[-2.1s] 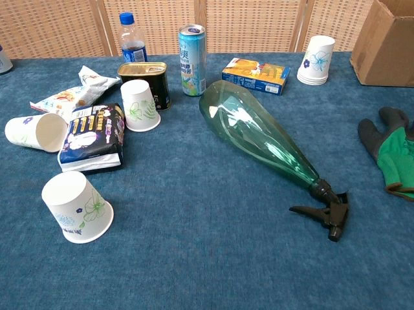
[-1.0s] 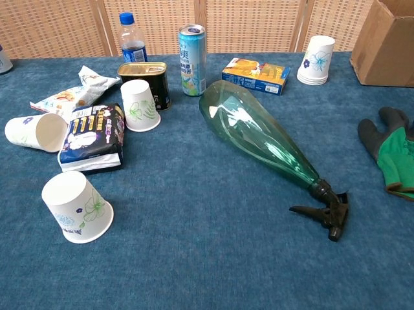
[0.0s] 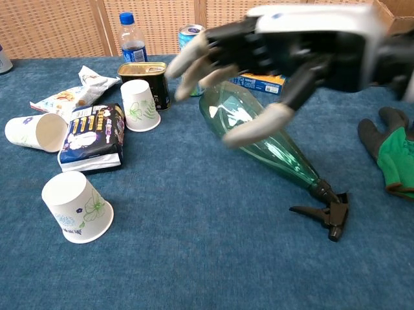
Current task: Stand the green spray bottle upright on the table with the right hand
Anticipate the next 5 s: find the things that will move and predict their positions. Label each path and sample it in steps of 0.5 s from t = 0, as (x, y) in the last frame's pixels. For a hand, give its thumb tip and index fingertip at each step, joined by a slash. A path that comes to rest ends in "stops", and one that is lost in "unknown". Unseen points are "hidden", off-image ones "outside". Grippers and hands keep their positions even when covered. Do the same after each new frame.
green spray bottle: (267, 145) (267, 145) (267, 145) (268, 146) (272, 147) (274, 147) (287, 141) (304, 134) (303, 134) (304, 134) (308, 133)
five-fingered robot hand: (226, 139)/(168, 75) (159, 163)/(127, 110) (167, 154)/(146, 109) (185, 140)/(167, 98) (193, 148)/(172, 104) (203, 159)/(179, 115) (239, 142)/(220, 101) (273, 116)/(261, 77) (268, 91)/(258, 50) (273, 78)/(261, 38) (290, 78)/(274, 40)

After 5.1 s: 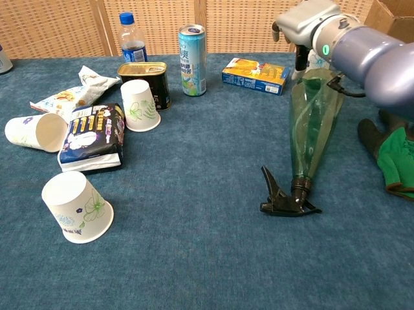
green spray bottle: (309, 132) (325, 134) (332, 136) (319, 133) (321, 134) (320, 134) (320, 134) (320, 134) (320, 134) (325, 136) (329, 138)
five-fingered robot hand: (293, 78)/(276, 40) (332, 77)/(311, 39) (346, 79)/(321, 42) (332, 86)/(297, 39) (367, 129)/(315, 88) (368, 161)/(309, 125) (346, 178)/(286, 145) (336, 184)/(276, 157) (341, 188)/(285, 164) (340, 190)/(302, 170) (334, 190)/(311, 170)

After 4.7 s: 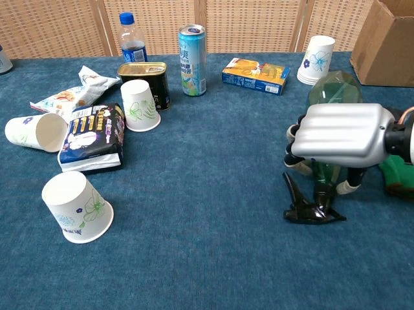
green spray bottle: (329, 137) (330, 139) (306, 102) (294, 71) (295, 54) (302, 61) (310, 69) (312, 71) (310, 69) (310, 69) (320, 69)
five-fingered robot hand: (338, 191)/(310, 172) (331, 190)/(311, 169) (294, 118)/(286, 90) (273, 48)/(277, 25) (280, 2)/(286, 0) (294, 6)/(299, 0) (309, 17)/(310, 4) (316, 25)/(314, 9) (317, 29)/(313, 11) (320, 32)/(312, 7) (327, 31)/(312, 5)

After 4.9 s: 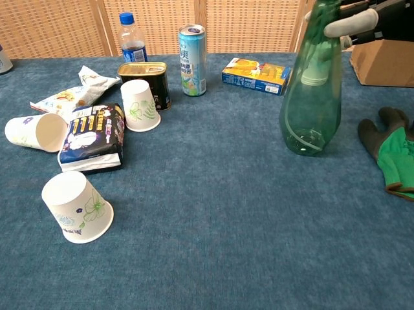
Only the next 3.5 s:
green spray bottle: (316, 68) (332, 71) stops
five-fingered robot hand: (326, 31)/(312, 1) (333, 31)/(312, 18) (330, 33)/(309, 19) (338, 35)/(315, 19) (351, 36)/(329, 17) (371, 33)/(353, 13) outside outside

